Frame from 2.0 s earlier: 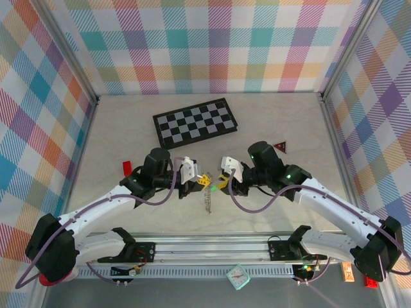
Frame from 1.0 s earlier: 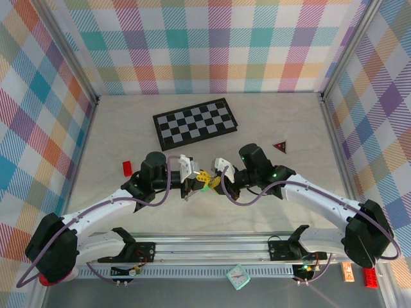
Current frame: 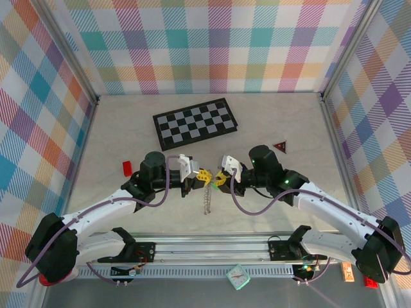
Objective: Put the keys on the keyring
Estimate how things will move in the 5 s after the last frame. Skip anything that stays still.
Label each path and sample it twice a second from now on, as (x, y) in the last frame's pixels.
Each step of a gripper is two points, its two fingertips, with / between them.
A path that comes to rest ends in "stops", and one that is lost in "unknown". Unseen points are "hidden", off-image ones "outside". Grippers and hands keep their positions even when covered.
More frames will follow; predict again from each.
key with green tag: (214, 185) (214, 177) (214, 175) (214, 176) (215, 179) (215, 182) (216, 185) (216, 187) (216, 187) (215, 186) (213, 189)
robot's right gripper: (215, 184)/(216, 179) (215, 181)/(217, 175) (212, 178)/(215, 172) (213, 177)/(214, 173) (211, 177)/(211, 177) (217, 176)/(220, 169) (218, 181)/(219, 176) (215, 182)/(216, 177) (214, 180)/(214, 179) (214, 181)/(214, 181) (213, 185)/(213, 184)

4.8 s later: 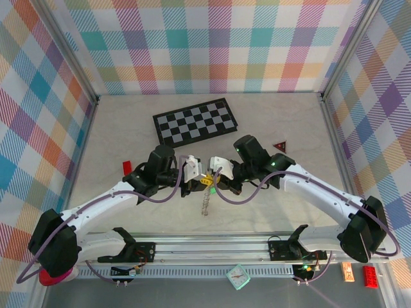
key with green tag: (213, 189) (213, 190) (213, 189) (214, 184) (213, 180) (213, 180) (213, 181) (215, 180) hidden hidden hidden
robot's left gripper: (212, 181)/(212, 183) (211, 183)/(211, 184) (211, 182)/(211, 182) (211, 176)/(211, 176) (211, 175)/(211, 175) (211, 174)/(211, 174) (212, 174)/(212, 174) (214, 175)/(214, 175) (214, 175)/(214, 175) (212, 180)/(212, 180) (212, 180)/(212, 181)
robot's right gripper: (213, 184)/(213, 184) (213, 185)/(213, 185) (215, 185)/(215, 179) (214, 187)/(215, 180) (213, 179)/(214, 178) (211, 182)/(212, 178) (216, 183)/(218, 176) (212, 186)/(214, 178) (214, 183)/(214, 183) (217, 182)/(217, 182) (218, 181)/(218, 181)

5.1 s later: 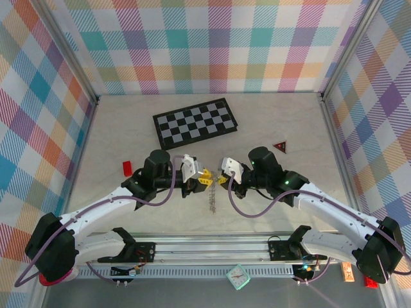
metal keyring plate: (213, 192) (217, 191) (189, 184) (188, 188) (203, 198) (206, 198) (208, 198) stops
robot's left gripper: (212, 177)/(213, 182) (191, 158)/(201, 171) (141, 148)/(163, 150) (138, 149)/(161, 149) (140, 150)/(162, 150) (139, 149)/(162, 148) (141, 147)/(164, 148) (156, 148)/(178, 152) (163, 151)/(183, 156) stops
robot's right gripper: (219, 181)/(219, 181) (220, 177)/(220, 177) (188, 167)/(188, 167) (207, 184)/(207, 184) (230, 195)/(230, 195) (242, 203)/(242, 201) (229, 184)/(234, 175) (239, 182)/(248, 185) (238, 187)/(246, 193) (240, 189)/(245, 194) (235, 190)/(239, 194)

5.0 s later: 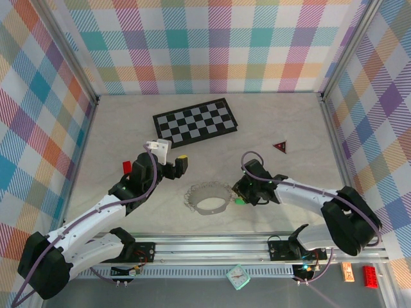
metal keyring plate: (209, 198) (209, 198) (211, 196) (218, 189) (229, 165) (226, 171) (218, 179) (210, 189) (203, 193) stops
key with green tag: (240, 201) (240, 201) (240, 200) (234, 186) hidden (228, 171) (217, 175) (209, 178) hidden hidden hidden
robot's left gripper: (164, 151)/(184, 156) (163, 151)/(183, 156) (163, 151)/(183, 156) (159, 148)/(180, 153) (158, 143)/(178, 150) (164, 143)/(179, 153) (186, 159)/(191, 168) (197, 170)/(199, 178) (200, 176)/(201, 182) (201, 178)/(202, 182) (202, 184)/(202, 184)
robot's right gripper: (235, 190)/(239, 194) (233, 192)/(235, 194) (234, 192)/(235, 193) (234, 174)/(235, 174) (230, 152)/(231, 152) (221, 162)/(221, 162) (215, 170)/(215, 170) (209, 177)/(209, 177) (204, 180)/(204, 180) (203, 180)/(203, 180) (211, 177)/(213, 170)

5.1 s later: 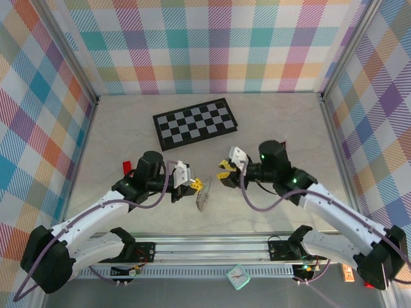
robot's left gripper: (202, 186)/(202, 186) (203, 185)/(203, 185) (203, 184)/(203, 184) (202, 180)/(202, 185) (202, 179)/(202, 183) (202, 181)/(202, 181) (204, 178)/(204, 178) (205, 179)/(205, 179) (205, 179)/(205, 179) (203, 175)/(204, 180) (203, 180)/(204, 183)
robot's right gripper: (216, 176)/(219, 168) (209, 187)/(210, 180) (205, 185)/(206, 183) (205, 181)/(205, 181) (206, 185)/(206, 184) (209, 184)/(209, 176) (211, 185)/(213, 178) (208, 182)/(209, 177) (206, 181)/(207, 180) (206, 180)/(206, 180) (206, 184)/(206, 183)

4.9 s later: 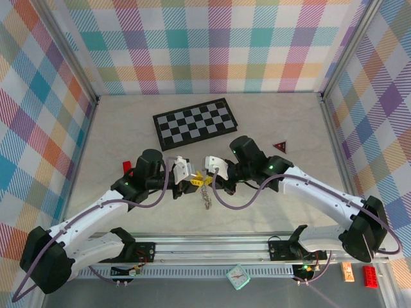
metal keyring plate: (205, 191) (206, 191) (207, 191) (206, 192) (206, 191) (205, 192) (199, 189) (178, 176) (156, 163) (128, 166) (121, 160)
robot's left gripper: (203, 179)/(203, 183) (204, 183)/(204, 183) (205, 182)/(205, 182) (205, 183)/(205, 183) (205, 182)/(205, 184) (205, 184)/(205, 184) (201, 181)/(201, 181) (185, 167)/(185, 167) (147, 151)/(147, 151) (120, 148)/(120, 148) (111, 144)/(111, 144)
robot's right gripper: (206, 183)/(206, 183) (213, 185)/(214, 178) (210, 185)/(211, 179) (208, 184)/(208, 181) (207, 183)/(207, 183) (206, 184)/(206, 184) (213, 181)/(217, 171) (212, 171)/(217, 163) (193, 155)/(198, 151) (162, 163)/(166, 158) (147, 175)/(152, 169)

